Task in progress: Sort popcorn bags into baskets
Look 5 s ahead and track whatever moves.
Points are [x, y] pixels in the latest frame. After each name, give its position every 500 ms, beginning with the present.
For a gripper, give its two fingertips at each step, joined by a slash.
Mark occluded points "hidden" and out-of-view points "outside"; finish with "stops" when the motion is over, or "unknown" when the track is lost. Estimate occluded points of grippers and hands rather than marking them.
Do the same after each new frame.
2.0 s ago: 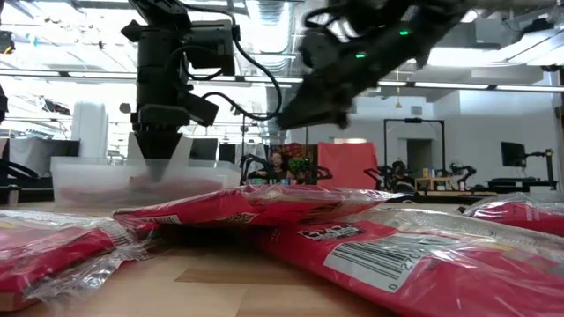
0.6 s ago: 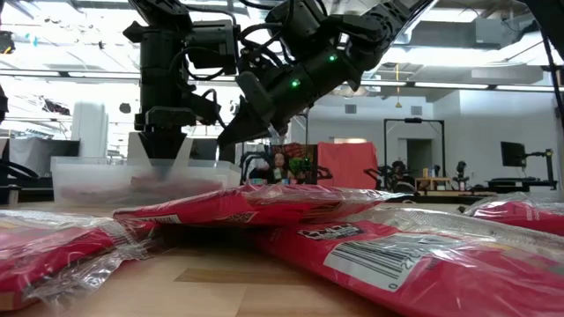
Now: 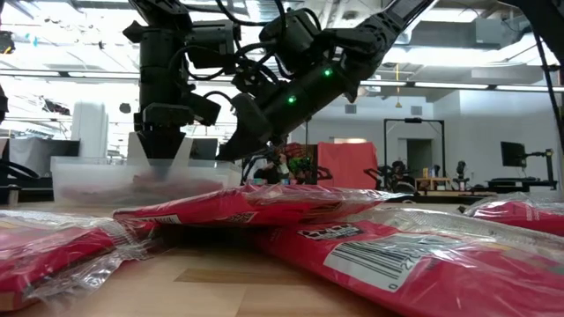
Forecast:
clear plastic bin: [145, 183] [139, 183] [136, 182] [136, 182] [135, 182] [133, 182] [146, 182] [168, 183] [186, 183] stops
red popcorn bag: [167, 188] [157, 188] [123, 183] [123, 183] [122, 184] [121, 186] [131, 186] [150, 188] [166, 189] stops
robot's left gripper: [164, 180]/[164, 180] [123, 177]/[123, 177] [82, 157]/[82, 157] [139, 127]/[139, 127] [137, 169]/[137, 169] [104, 175]/[104, 175] [144, 112]/[144, 112] [109, 111]/[109, 111] [163, 75]/[165, 71] [157, 156]/[169, 129] [134, 211]/[139, 185]
robot's right gripper: [216, 160]/[217, 160] [220, 165]/[221, 165] [221, 166]/[222, 166] [222, 167]/[223, 167] [222, 167]/[223, 167] [224, 167]/[224, 167] [233, 171]/[234, 171] [247, 170]/[248, 169] [303, 109]/[303, 110] [396, 90]/[395, 95] [370, 136]/[369, 138]

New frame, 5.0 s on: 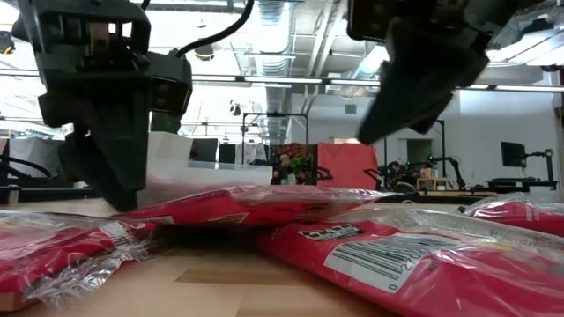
red popcorn bag: [248, 206] [251, 206] [301, 204] [319, 204] [322, 205] [326, 206] [324, 209] [313, 214] [298, 213] [298, 192] [312, 134]
red popcorn bag: [427, 262] [427, 262] [438, 262] [460, 262] [460, 262] [460, 262] [460, 262] [459, 262] [449, 260] [448, 258] [448, 253]
robot's left gripper: [134, 211]/[139, 185] [155, 203]/[160, 182] [173, 241]/[179, 223] [191, 240]/[196, 225] [214, 228]/[214, 227] [222, 223]/[225, 214] [218, 231]/[227, 202] [219, 230]/[227, 200] [225, 223]/[233, 194] [224, 216]/[225, 213] [242, 163]/[243, 162]
robot's right gripper: [370, 136]/[369, 138] [347, 168]/[347, 170] [328, 175]/[328, 175] [313, 194]/[313, 195] [309, 137]/[309, 138] [427, 139]/[426, 140] [432, 183]/[431, 184] [401, 215]/[400, 215] [342, 218]/[342, 218] [338, 208]/[337, 208] [374, 86]/[374, 87]

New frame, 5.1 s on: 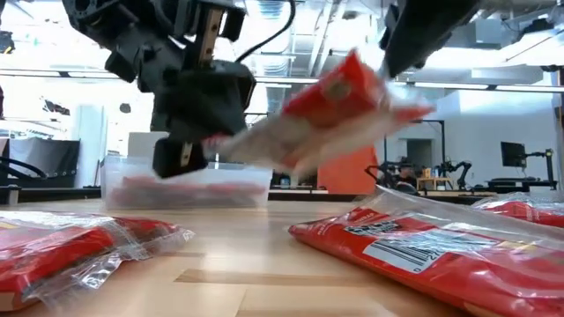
red popcorn bag: [316, 121] [304, 40] [239, 116] [222, 155] [221, 168] [219, 178] stops
red popcorn bag: [527, 214] [527, 214] [527, 214] [527, 214] [527, 214] [527, 214] [527, 214] [514, 214] [493, 214] [471, 214] [461, 209]
robot's left gripper: [248, 145]/[249, 145] [263, 61]/[263, 61] [214, 105]/[214, 105] [204, 141]/[204, 141] [209, 142]/[216, 137] [248, 100]/[260, 80] [336, 94]/[349, 54] [371, 195]/[397, 154] [365, 216]/[394, 182] [364, 216]/[393, 183] [357, 219]/[374, 205]
robot's right gripper: [385, 71]/[383, 73] [417, 64]/[416, 65] [415, 74]/[414, 75] [412, 74]/[410, 75] [411, 74]/[410, 75] [474, 97]/[474, 97] outside outside outside [463, 206]/[463, 207] [436, 196]/[436, 197]

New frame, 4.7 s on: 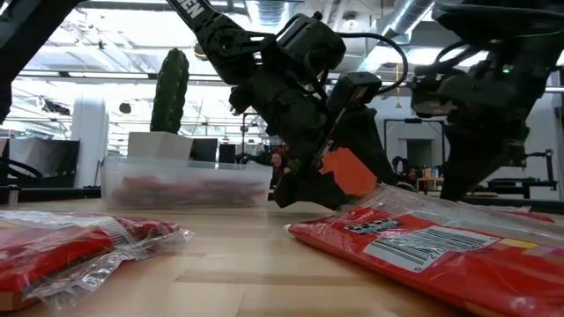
red popcorn bag: [463, 214] [460, 206] [458, 199] [445, 183] [434, 194] [423, 205] [421, 207] [421, 207] [421, 207] [401, 206] [348, 203]
robot's left gripper: [364, 216]/[393, 183] [363, 213]/[366, 211] [380, 178]/[380, 178] [376, 146]/[376, 146] [328, 84]/[328, 84] [300, 155]/[313, 139] [274, 187]/[301, 158] [267, 196]/[293, 168] [278, 221]/[305, 189] [283, 217]/[309, 185] [287, 214]/[313, 182]
robot's right gripper: [441, 201]/[441, 202] [441, 178]/[441, 179] [562, 182]/[562, 182] outside [554, 200]/[555, 200] [554, 199]/[554, 199] [541, 236]/[542, 236] [536, 235]/[537, 235] [531, 226]/[532, 226] [468, 232]/[469, 231] [400, 229]/[401, 229]

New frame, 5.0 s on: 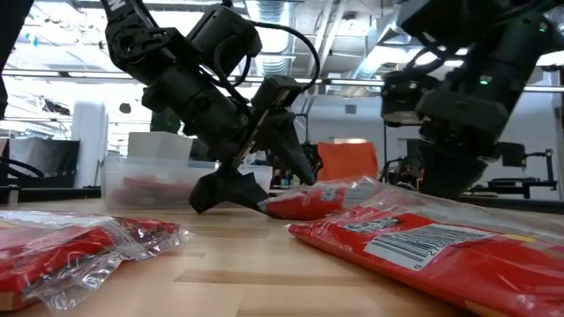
red popcorn bag: [348, 203] [342, 199] [398, 116] [247, 79] [188, 119] [149, 146] [144, 156] [148, 173] [152, 181] stops
robot's left gripper: [287, 214]/[313, 182] [298, 201]/[302, 197] [336, 111]/[337, 109] [224, 67]/[224, 67] [138, 105]/[138, 105] [138, 115]/[138, 115] [132, 137]/[129, 136] [129, 137]/[121, 135] [213, 83]/[215, 42] [286, 149]/[286, 97] [290, 221]/[299, 168]
robot's right gripper: [400, 229]/[401, 229] [399, 210]/[399, 210] [497, 129]/[496, 130] [536, 148]/[535, 149] [532, 177]/[531, 177] [524, 177]/[524, 177] [524, 177]/[524, 177] [525, 177]/[524, 177] [543, 173]/[542, 174] outside outside

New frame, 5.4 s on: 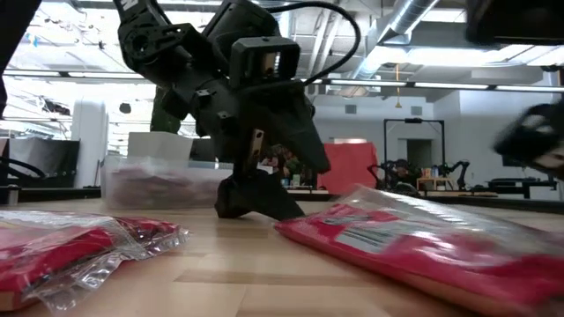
red popcorn bag: [423, 247] [381, 233] [335, 177] [290, 121] [251, 82] [237, 116] [223, 149] [217, 166] [216, 172] stops
robot's left gripper: [300, 243]/[320, 191] [303, 246]/[322, 195] [313, 231]/[317, 223] [315, 99]/[316, 98] [219, 73]/[219, 73] [201, 117]/[201, 116] [211, 144]/[214, 141] [194, 137]/[205, 124] [182, 99]/[189, 80] [74, 65]/[57, 24] outside
robot's right gripper: outside [465, 282]/[460, 281] [478, 273]/[472, 272] outside outside outside outside outside outside outside [401, 175]/[399, 176]

